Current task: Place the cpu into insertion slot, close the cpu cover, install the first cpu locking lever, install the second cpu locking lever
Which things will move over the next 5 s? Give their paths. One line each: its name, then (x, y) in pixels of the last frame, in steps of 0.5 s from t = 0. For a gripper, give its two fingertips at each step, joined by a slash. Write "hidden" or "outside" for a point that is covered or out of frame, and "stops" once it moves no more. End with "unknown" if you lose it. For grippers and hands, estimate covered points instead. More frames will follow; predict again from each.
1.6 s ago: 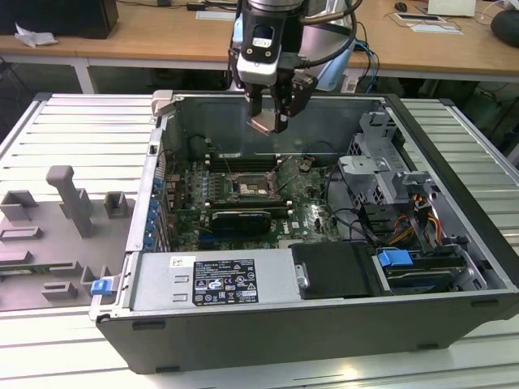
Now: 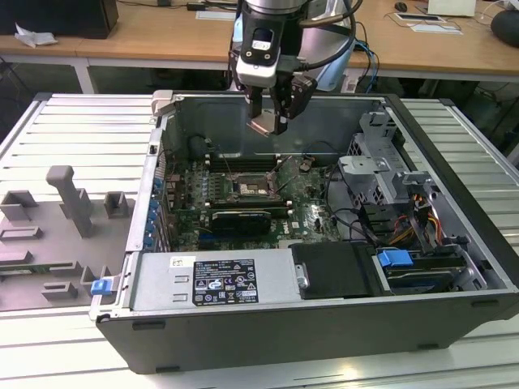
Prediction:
silver square CPU: (265, 122) (265, 123) (265, 124) (266, 125) (266, 127) (267, 129) (267, 131) (267, 132) stops
gripper: (278, 133)/(257, 120) (278, 134)/(258, 121) (278, 135)/(258, 121) (278, 136)/(260, 121) (277, 138)/(262, 123) (276, 140)/(264, 124) (275, 143)/(265, 126) (275, 144)/(266, 127) stops

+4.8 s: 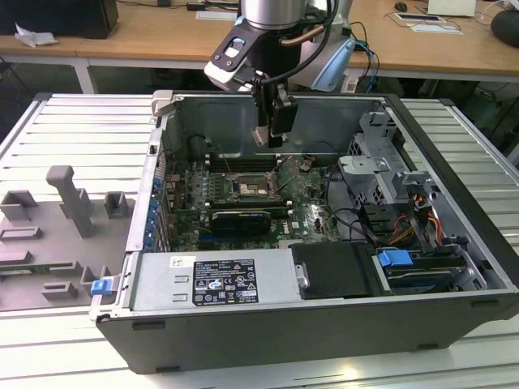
silver square CPU: (266, 135) (266, 138) (265, 140) (265, 143) (264, 145) (261, 146) (260, 147) (259, 148) (258, 151) (257, 155) (257, 160)
gripper: (274, 147)/(265, 130) (272, 149)/(265, 132) (271, 151)/(265, 133) (270, 153)/(264, 135) (269, 156)/(263, 138) (266, 158)/(262, 140) (262, 158)/(258, 141) (261, 160)/(257, 142) (260, 162)/(256, 144) (259, 166)/(256, 148) (258, 172)/(255, 154)

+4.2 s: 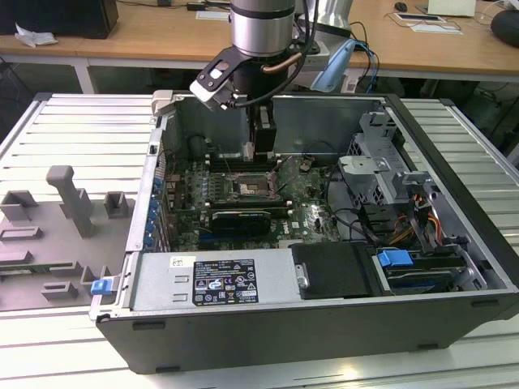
silver square CPU: (258, 152) (257, 157) (256, 162) (256, 167) (255, 170) (255, 172) (255, 174) (254, 175) stops
gripper: (260, 163)/(256, 146) (259, 169)/(255, 151) (258, 174)/(255, 156) (257, 178)/(254, 160) (257, 182)/(254, 164) (256, 184)/(254, 166) (256, 185)/(254, 167) stops

